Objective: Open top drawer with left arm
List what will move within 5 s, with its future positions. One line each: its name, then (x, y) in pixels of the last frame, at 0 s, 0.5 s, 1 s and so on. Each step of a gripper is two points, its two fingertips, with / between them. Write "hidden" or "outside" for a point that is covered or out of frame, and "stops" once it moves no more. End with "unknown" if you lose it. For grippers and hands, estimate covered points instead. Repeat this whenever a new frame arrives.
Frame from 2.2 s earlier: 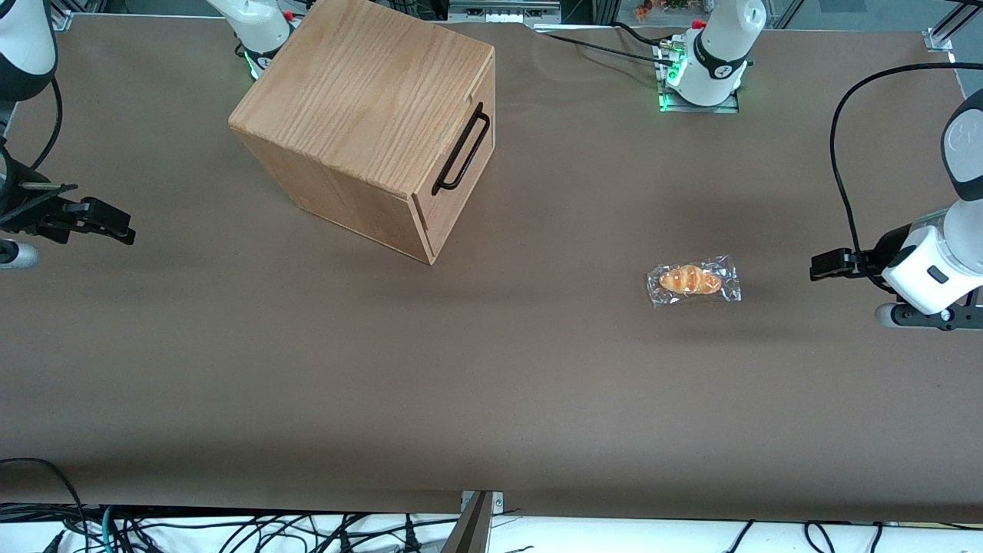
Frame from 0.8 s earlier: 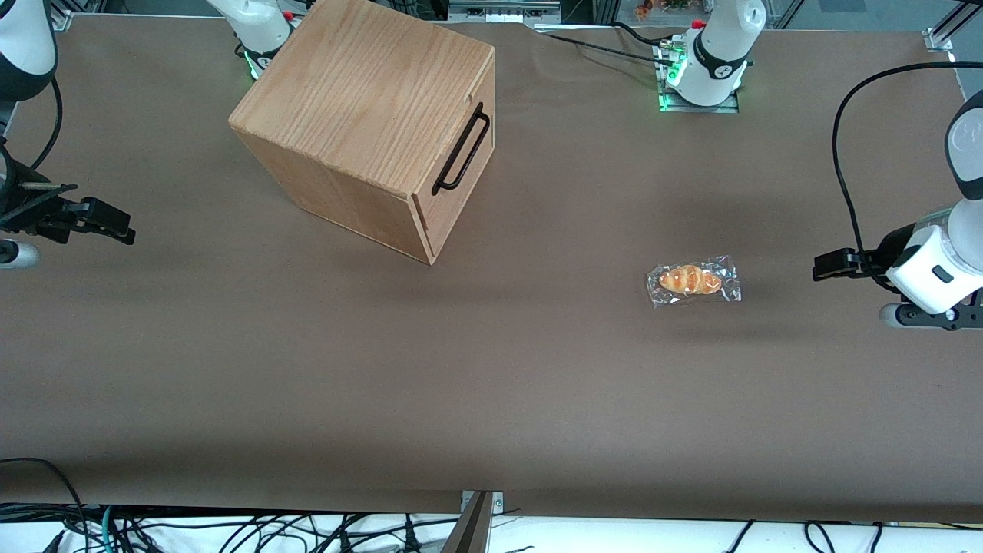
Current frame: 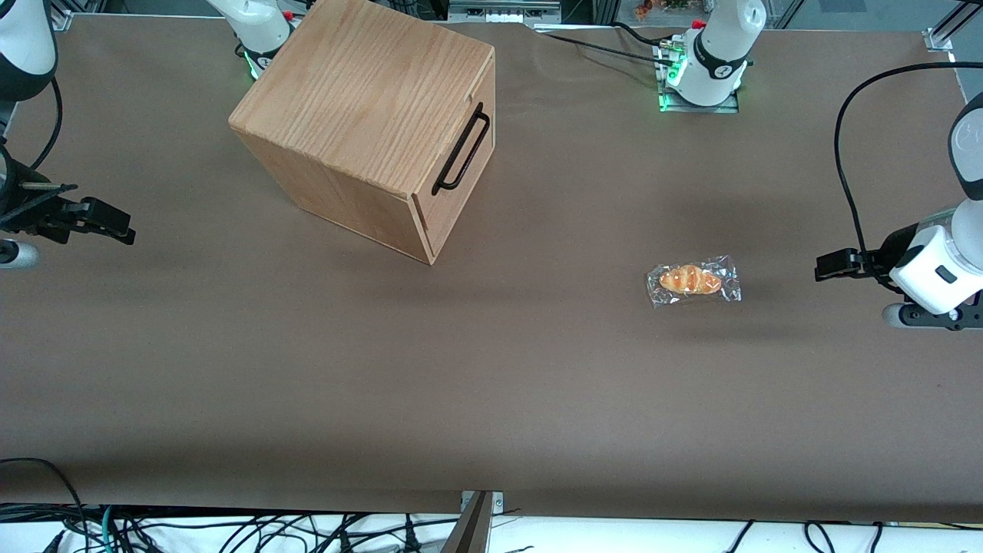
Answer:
gripper: (820, 275)/(878, 276) (790, 272)/(848, 277) (736, 250)/(791, 262) (656, 225)/(708, 239) (588, 197)/(641, 207) (547, 195)/(598, 204) (506, 183)/(556, 193) (472, 169)/(519, 182) (463, 164)/(509, 179) stops

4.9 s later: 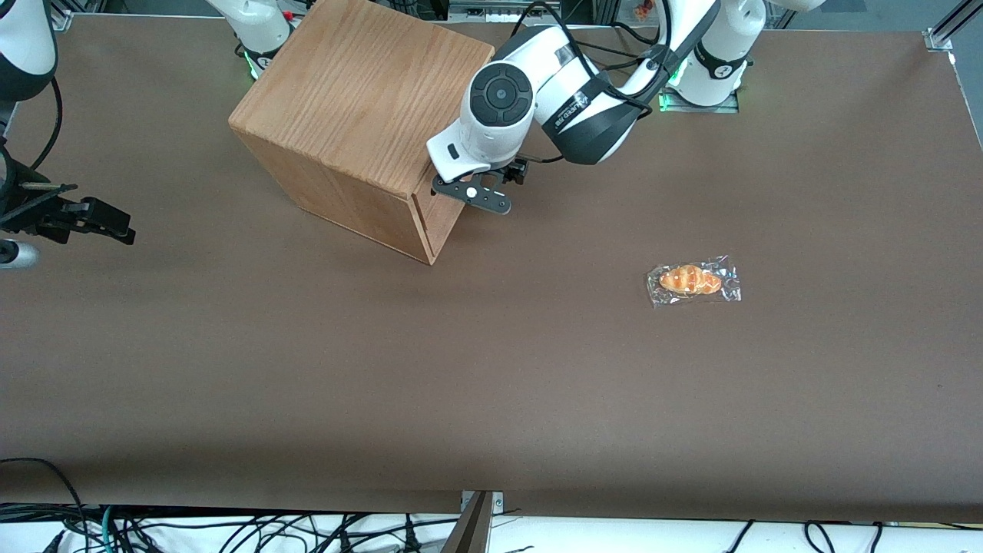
wooden top drawer with black handle: (410, 128) (410, 128) (410, 128) (410, 128) (410, 128) (417, 131) (429, 136) (443, 142) (454, 147) (463, 151) (471, 156)
gripper: (458, 161)/(503, 177) (458, 162)/(501, 180) (458, 162)/(501, 182) (458, 166)/(499, 186) (459, 167)/(501, 188) (466, 174)/(507, 194) (474, 179)/(516, 198) (487, 185)/(530, 203) (502, 193)/(546, 209) (509, 196)/(553, 211) (517, 199)/(561, 213)

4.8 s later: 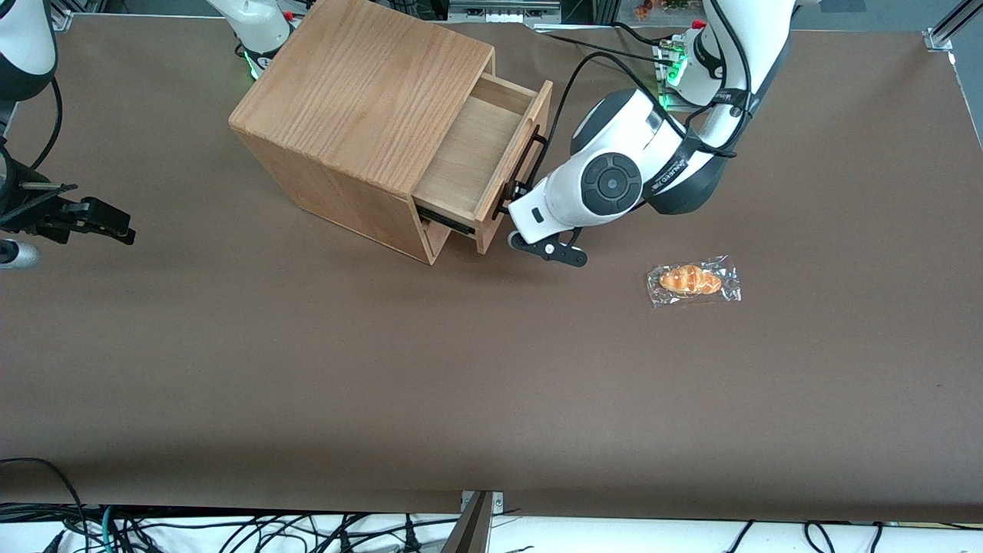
wooden top drawer with black handle: (470, 155) (474, 156) (481, 159) (491, 164) stops
gripper: (515, 199)/(559, 213) (519, 199)/(563, 212) (533, 203)/(578, 215) (546, 203)/(591, 215) (560, 202)/(607, 212) (629, 222)/(680, 227) (718, 253)/(774, 251) (782, 269)/(839, 271) (809, 278)/(867, 279) (816, 278)/(874, 282) (825, 276)/(883, 279)

